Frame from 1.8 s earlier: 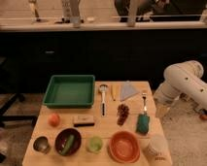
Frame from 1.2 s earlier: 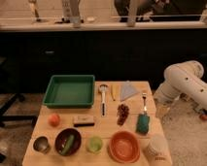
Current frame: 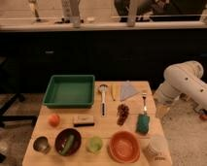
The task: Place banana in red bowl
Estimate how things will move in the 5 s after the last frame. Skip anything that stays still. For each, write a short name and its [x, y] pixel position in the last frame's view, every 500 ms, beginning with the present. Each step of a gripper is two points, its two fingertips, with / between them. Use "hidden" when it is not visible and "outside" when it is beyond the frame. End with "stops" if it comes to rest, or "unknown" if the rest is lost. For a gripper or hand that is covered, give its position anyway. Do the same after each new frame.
robot's right gripper: [157, 117]/[154, 98] [157, 117]/[154, 98] [157, 117]/[154, 98] [156, 117]/[152, 98] [148, 117]/[142, 98] [145, 117]/[135, 99] [145, 117]/[135, 99] [143, 118]/[130, 100] [137, 114]/[123, 100] [131, 109]/[117, 96] [125, 104]/[112, 93]

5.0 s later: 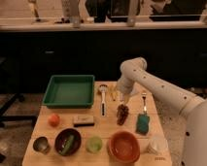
robot's right gripper: [125, 104]/[112, 93] [124, 103]/[110, 92] [123, 102]/[108, 92] [120, 99]/[105, 92] [119, 97]/[104, 91] [119, 95]/[105, 89] [121, 95]/[107, 88] [122, 97]/[109, 89] [122, 98]/[109, 90] stops

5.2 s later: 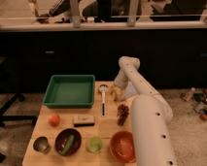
yellow banana: [114, 92] [115, 92] [115, 92] [115, 91] [114, 90] [114, 91] [114, 93] [116, 97] [116, 98] [115, 98] [117, 103]
robot's right gripper: [121, 100]/[109, 92] [117, 98]/[113, 95] [115, 96]/[114, 96] [115, 95]/[114, 94] [113, 93]/[112, 93] [113, 93]/[112, 93] [113, 96]/[112, 95] [115, 101]/[114, 100] [115, 101]/[114, 100] [114, 102]/[113, 101] [114, 105]/[113, 104]

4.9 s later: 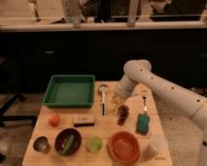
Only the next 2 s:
yellow banana: [116, 102] [119, 109] [123, 115] [124, 121] [125, 125]
robot's right gripper: [115, 104]/[113, 104] [117, 110]/[116, 109] [123, 118]/[121, 117] [123, 124]/[122, 123] [123, 128]/[122, 127]

